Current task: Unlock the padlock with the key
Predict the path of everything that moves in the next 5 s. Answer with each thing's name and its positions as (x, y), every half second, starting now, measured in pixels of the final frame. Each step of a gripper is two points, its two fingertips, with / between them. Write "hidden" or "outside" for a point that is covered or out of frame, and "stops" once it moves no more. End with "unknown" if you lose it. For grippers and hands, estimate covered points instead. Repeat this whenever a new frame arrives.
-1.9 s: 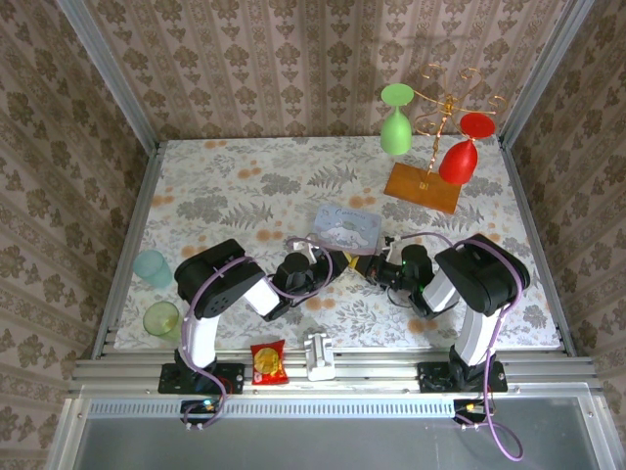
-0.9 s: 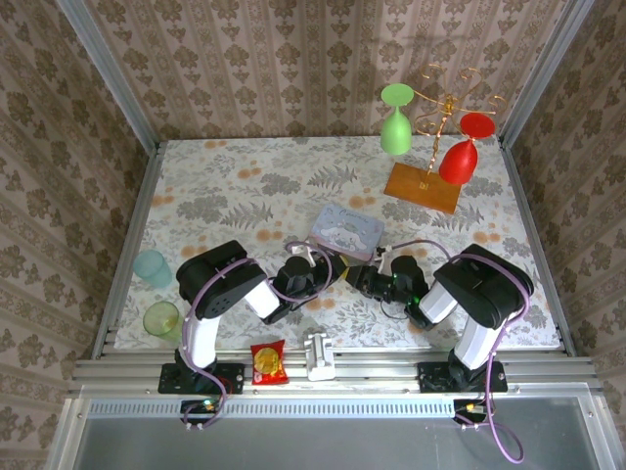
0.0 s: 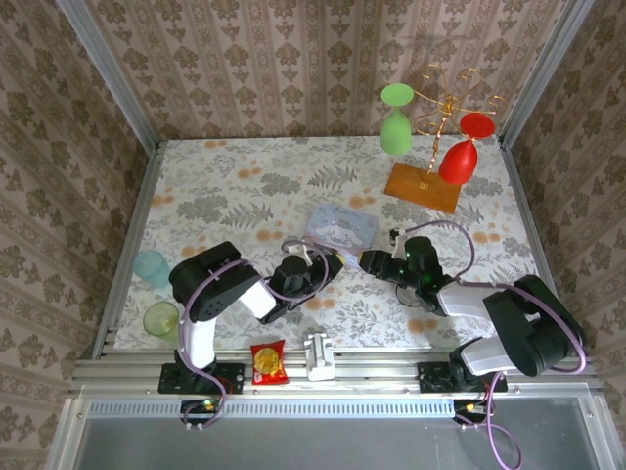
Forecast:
robot's right gripper: (360, 257)/(367, 259) (357, 269)/(362, 271) (346, 270)/(349, 272) (346, 274)/(349, 275) (346, 274)/(348, 275) (356, 273)/(363, 273) (348, 276)/(360, 269) (341, 280)/(353, 269) (339, 281)/(349, 270) (340, 278)/(344, 273) (340, 281)/(342, 278)

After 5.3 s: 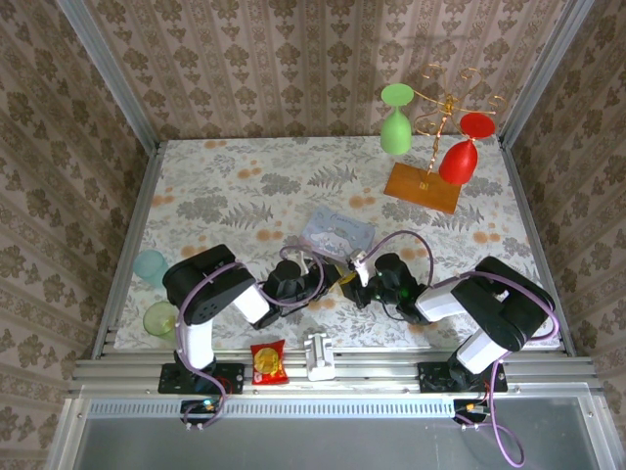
light blue tin box: (337, 237) (337, 238) (337, 239) (336, 237) (334, 234) (334, 232) (334, 231) (335, 220) stops
robot's left gripper: (340, 274)/(342, 271) (327, 270)/(330, 268) (322, 272)/(326, 271) (323, 274)/(329, 274) (324, 272)/(329, 272) (314, 269)/(325, 269) (280, 235)/(298, 234) (286, 224)/(305, 225) (283, 226)/(300, 227) (289, 251)/(305, 253) (292, 259)/(308, 260)
robot's right gripper: (339, 284)/(342, 281) (342, 284)/(344, 282) (339, 288)/(340, 287) (334, 284)/(337, 283) (339, 285)/(345, 284) (343, 284)/(354, 280) (350, 262)/(364, 261) (360, 242)/(372, 243) (342, 257)/(353, 257) (330, 253)/(340, 253) (329, 252)/(337, 252)

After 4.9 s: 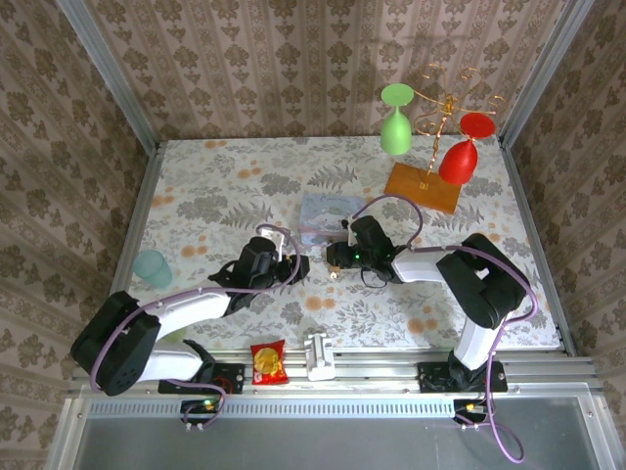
light blue tin box: (332, 219) (332, 219) (332, 219) (334, 219) (338, 222) (340, 223) (343, 224) (345, 223) (347, 222) (347, 221) (339, 220)
brass padlock: (334, 264) (334, 264) (335, 264) (337, 264) (337, 266) (336, 266) (335, 264) hidden hidden (357, 255) (376, 256)
robot's left gripper: (291, 258)/(307, 260) (294, 260)/(310, 261) (295, 260)/(310, 261) (298, 245)/(315, 248) (323, 217)/(337, 225) (325, 217)/(335, 223) (326, 218)/(334, 223) (325, 218)/(332, 222) (325, 218)/(332, 223) (321, 216)/(328, 220) (313, 213)/(320, 217)
robot's right gripper: (328, 253)/(336, 252) (331, 250)/(338, 251) (331, 251)/(334, 251) (337, 252)/(337, 252) (337, 256)/(337, 256) (342, 255)/(343, 255) (348, 252)/(348, 253) (359, 249)/(359, 249) (364, 249)/(364, 249) (370, 249)/(370, 250) (374, 248)/(374, 249)

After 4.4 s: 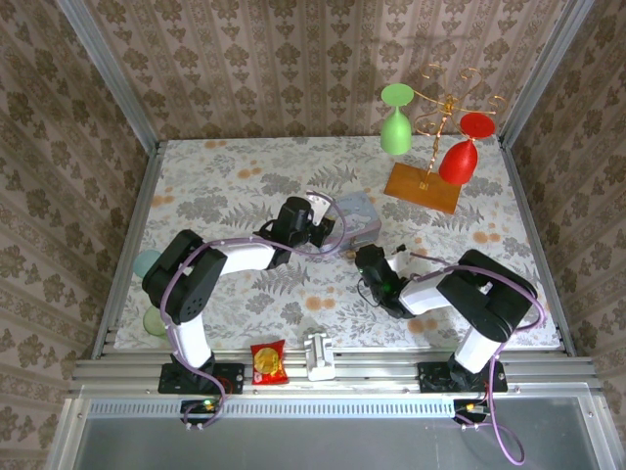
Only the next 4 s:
light blue tin box: (348, 221) (341, 220) (333, 219) (328, 219) (327, 220) (320, 220) (317, 217) (307, 212) (307, 212)
brass padlock: (353, 255) (372, 255) (390, 256) (396, 279) (377, 282) stops
small key: hidden hidden hidden (395, 292) (379, 295) stops
robot's left gripper: (322, 216)/(329, 221) (315, 213)/(322, 217) (306, 215)/(315, 219) (302, 217)/(311, 221) (301, 218)/(310, 222) (279, 222)/(310, 235) (275, 242)/(305, 257) (255, 230)/(287, 238) (205, 209)/(242, 211)
robot's right gripper: (368, 247)/(368, 248) (372, 250)/(372, 250) (392, 240)/(392, 240) (397, 269)/(397, 269) (376, 273)/(376, 273) (368, 272)/(374, 273) (361, 256)/(375, 258) (367, 245)/(386, 247) (401, 215)/(437, 215)

